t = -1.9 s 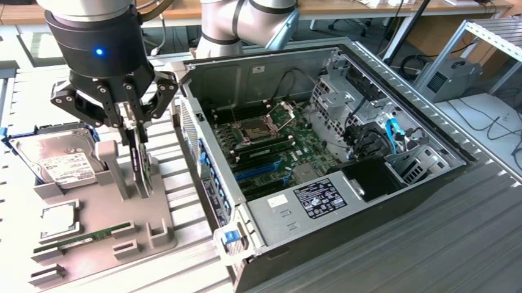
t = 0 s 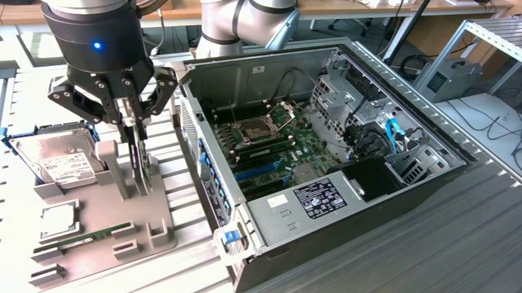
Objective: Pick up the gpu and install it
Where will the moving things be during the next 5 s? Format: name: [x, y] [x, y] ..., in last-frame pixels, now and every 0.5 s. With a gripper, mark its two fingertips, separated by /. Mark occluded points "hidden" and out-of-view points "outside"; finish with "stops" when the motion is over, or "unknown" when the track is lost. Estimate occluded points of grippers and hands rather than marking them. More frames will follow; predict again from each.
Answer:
graphics card: [138, 152] [138, 151] [137, 150] [137, 150] [137, 148] [136, 147] [136, 146] [136, 145] stops

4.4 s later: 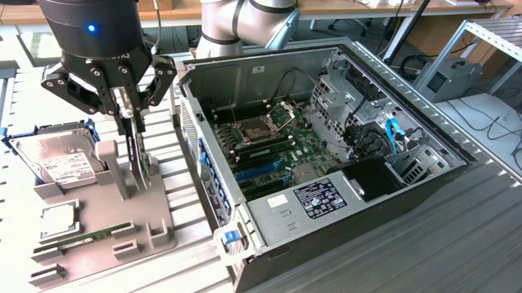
graphics card: [135, 143] [135, 142] [135, 141] [135, 140] [133, 134] [131, 129] [130, 127] stops
gripper: [141, 129]/[127, 131] [141, 128]/[127, 130] [140, 127]/[127, 129] [140, 126]/[126, 128] [139, 122]/[125, 124] [137, 116]/[123, 118] [137, 114]/[122, 116] [137, 113]/[122, 115] stops

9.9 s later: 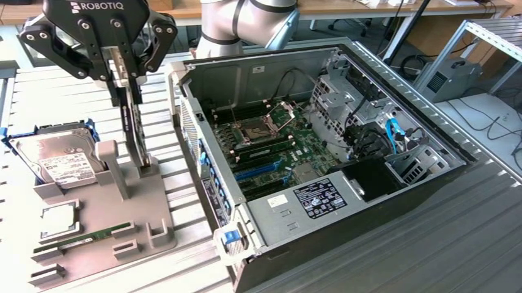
graphics card: [130, 114] [131, 114] [133, 114] [135, 113] [136, 113] [138, 113] [140, 112] [141, 112] [143, 112] stops
gripper: [137, 101]/[122, 103] [139, 100]/[124, 102] [140, 100]/[125, 102] [142, 100]/[127, 102] [144, 100]/[129, 102] [146, 99]/[131, 101] [147, 99]/[132, 101] [148, 99]/[134, 101] [150, 99]/[135, 101] stops

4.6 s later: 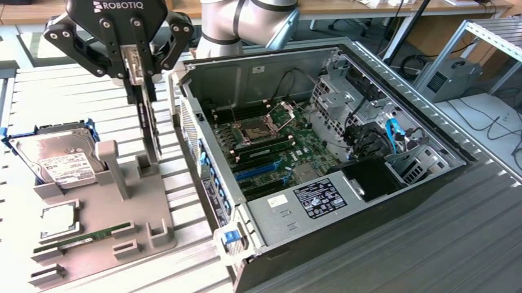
graphics card: [145, 112] [147, 111] [149, 111] [151, 111] [153, 111] [154, 111] [156, 111] [158, 110] [160, 110] stops
gripper: [151, 98]/[137, 100] [153, 98]/[138, 100] [153, 98]/[138, 100] [155, 98]/[140, 100] [158, 98]/[143, 100] [161, 97]/[146, 99] [162, 97]/[148, 99] [164, 97]/[149, 99] [165, 97]/[151, 99] stops

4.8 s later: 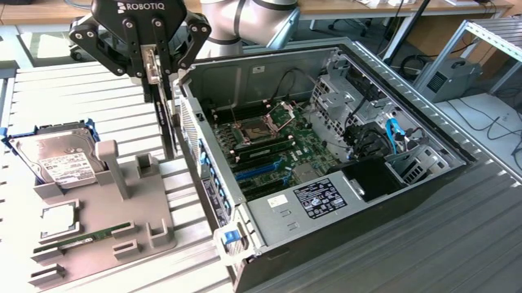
graphics card: [162, 110] [164, 110] [166, 109] [168, 109] [177, 109] [189, 108] [199, 107] [205, 106] [209, 106] [213, 105] [217, 105]
gripper: [167, 97]/[153, 99] [169, 97]/[155, 99] [170, 97]/[156, 99] [172, 97]/[159, 98] [182, 96]/[168, 98] [197, 94]/[184, 96] [203, 93]/[190, 95] [207, 93]/[194, 95] [210, 92]/[198, 94] [214, 92]/[201, 93] [217, 91]/[205, 93]

